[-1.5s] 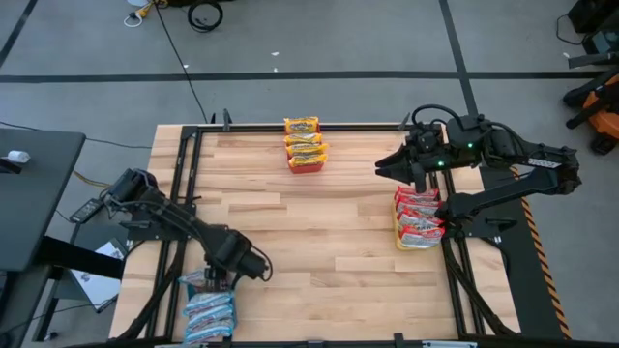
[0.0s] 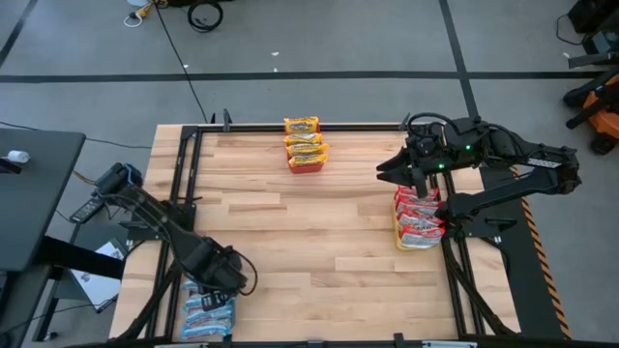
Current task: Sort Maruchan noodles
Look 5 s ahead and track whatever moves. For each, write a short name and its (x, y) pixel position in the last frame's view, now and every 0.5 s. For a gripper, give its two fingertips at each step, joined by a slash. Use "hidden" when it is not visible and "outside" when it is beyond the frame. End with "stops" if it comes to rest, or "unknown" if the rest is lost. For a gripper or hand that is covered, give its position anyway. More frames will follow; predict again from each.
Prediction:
teal plastic bin: (209, 306) (210, 304) (205, 305) (193, 307) stops
blue noodle packet: (206, 284) (205, 282) (198, 284) (191, 288) stops
blue noodle packet: (207, 303) (208, 302) (203, 304) (192, 307) stops
blue noodle packet: (208, 316) (208, 315) (203, 316) (191, 321) stops
blue noodle packet: (206, 330) (206, 329) (203, 330) (190, 335) stops
robot's left gripper: (207, 281)/(208, 288) (257, 276)/(259, 282) (228, 284)/(229, 289) (252, 270)/(254, 275) (272, 225)/(272, 225) (252, 198)/(252, 199) (232, 193)/(231, 195) (216, 196)/(215, 198) (236, 213)/(235, 215) (239, 219)/(238, 221) (239, 219)/(238, 221)
robot's right gripper: (376, 177)/(376, 170) (374, 172)/(374, 164) (377, 181)/(377, 173) (370, 184)/(370, 174) (354, 170)/(354, 169) (388, 151)/(388, 150) (390, 176)/(390, 174) (387, 189)/(387, 187) stops

